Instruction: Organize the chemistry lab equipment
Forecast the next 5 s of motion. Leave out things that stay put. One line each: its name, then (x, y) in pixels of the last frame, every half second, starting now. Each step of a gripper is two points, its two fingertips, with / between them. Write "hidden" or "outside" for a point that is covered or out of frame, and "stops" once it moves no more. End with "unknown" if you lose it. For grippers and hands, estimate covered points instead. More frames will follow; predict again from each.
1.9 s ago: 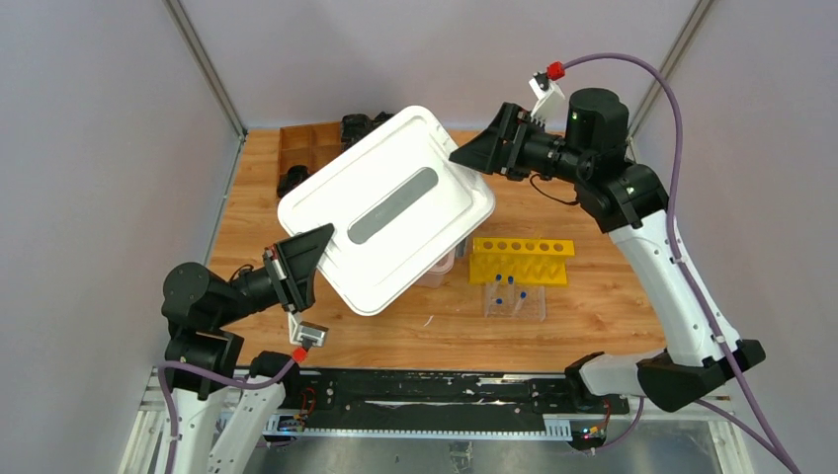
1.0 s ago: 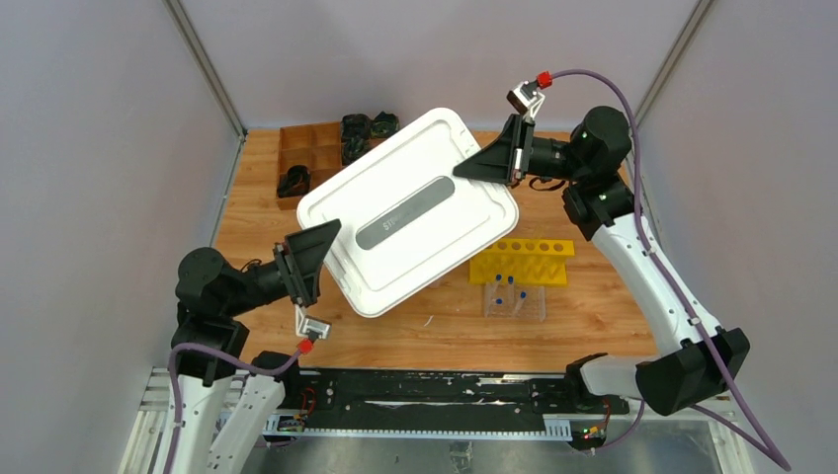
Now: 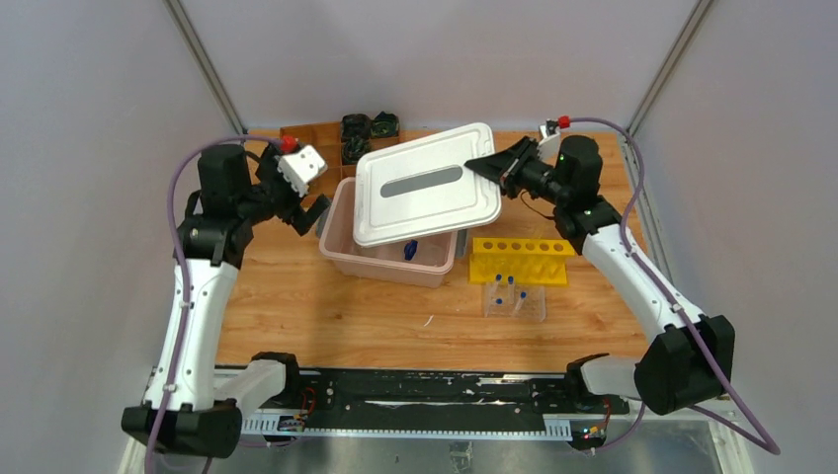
white lid with grey stripe: (426, 185) (394, 201) (390, 202) (390, 213) (402, 216) (420, 223) (420, 225) (415, 229) (414, 229) (410, 228) (392, 228)
pale pink plastic bin: (393, 236) (393, 236) (393, 236) (395, 236) (405, 237) (422, 241) (427, 242) (426, 242) (426, 242) (422, 241) (405, 239)
robot's left gripper: (297, 169)/(327, 205) (301, 178)/(331, 194) (307, 204)/(330, 218) (310, 208)/(330, 222) (312, 207)/(331, 221) (315, 205)/(335, 220) (341, 199)/(359, 216) (346, 205)/(363, 221) (332, 200)/(350, 215) (320, 199)/(339, 212) (288, 204)/(308, 213)
robot's right gripper: (467, 165)/(467, 166) (434, 189)/(435, 191) (431, 190)/(432, 192) (432, 201)/(432, 203) (439, 195)/(453, 210) (452, 213)/(477, 227) (453, 219)/(486, 229) (468, 220)/(503, 228) (468, 219)/(502, 229) (462, 223)/(493, 233) (439, 223)/(464, 232)

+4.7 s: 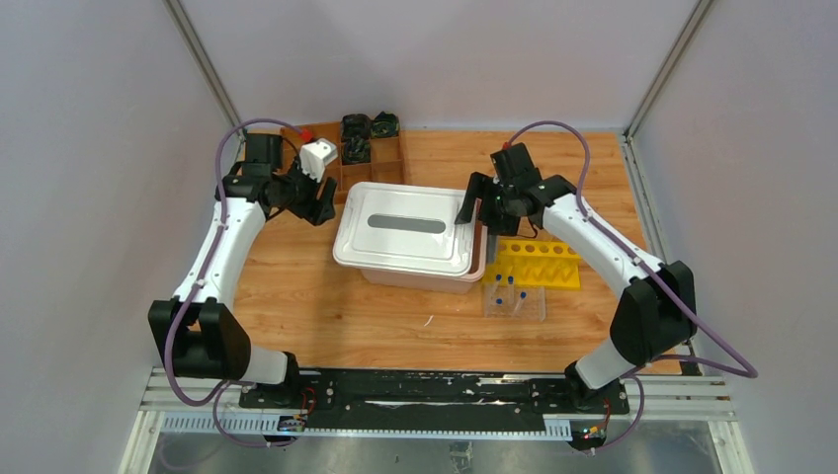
white lid with grey stripe: (407, 228) (382, 228) (375, 229) (382, 230) stops
pale pink plastic bin: (419, 241) (396, 238) stops
robot's left gripper: (316, 201)/(335, 213) (284, 209)/(303, 218) (293, 216)/(309, 223) (295, 212)/(312, 221) (312, 213)/(328, 223) (318, 208)/(334, 218) (317, 209)/(334, 219) (317, 208)/(334, 218) (318, 209)/(334, 219) (306, 209)/(329, 222) (309, 227)/(336, 237)
robot's right gripper: (457, 222)/(486, 232) (429, 223)/(452, 230) (424, 218)/(444, 222) (435, 222)/(453, 224) (445, 223)/(459, 224) (441, 215)/(467, 215) (453, 225)/(485, 232) (433, 226)/(459, 237) (437, 231)/(456, 239) (442, 228)/(461, 232) (446, 229)/(463, 231)

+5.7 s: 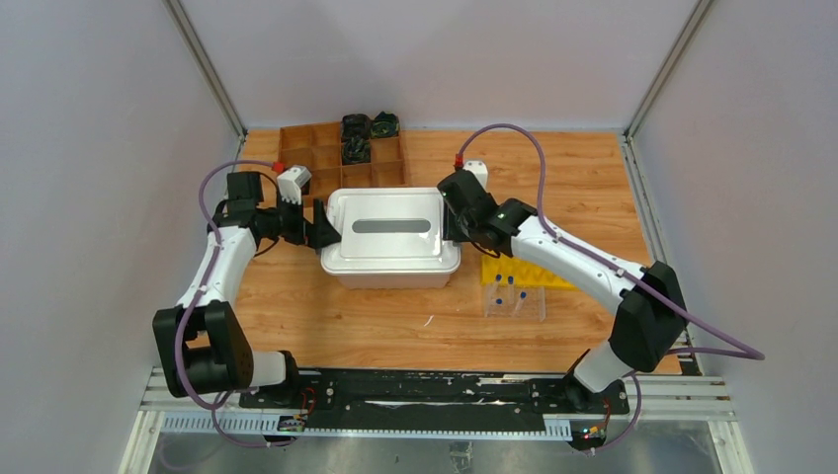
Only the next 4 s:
white lid with grey stripe: (390, 230) (393, 228) (395, 227) (402, 227) stops
yellow test tube rack: (532, 263) (532, 263) (532, 263) (532, 263) (533, 263) (531, 263) (523, 262) (517, 261) (513, 261)
robot's left gripper: (317, 229)/(342, 236) (327, 227)/(341, 228) (328, 228)/(344, 233) (323, 211)/(352, 224) (267, 178)/(305, 192) (285, 237)/(319, 247) (299, 230)/(331, 237) stops
robot's right gripper: (447, 229)/(460, 229) (448, 229)/(461, 228) (448, 228)/(459, 227) (432, 220)/(467, 215) (555, 162)/(600, 174) (609, 229)/(647, 250) (594, 244)/(629, 262) (571, 228)/(608, 238) (567, 221)/(604, 229)

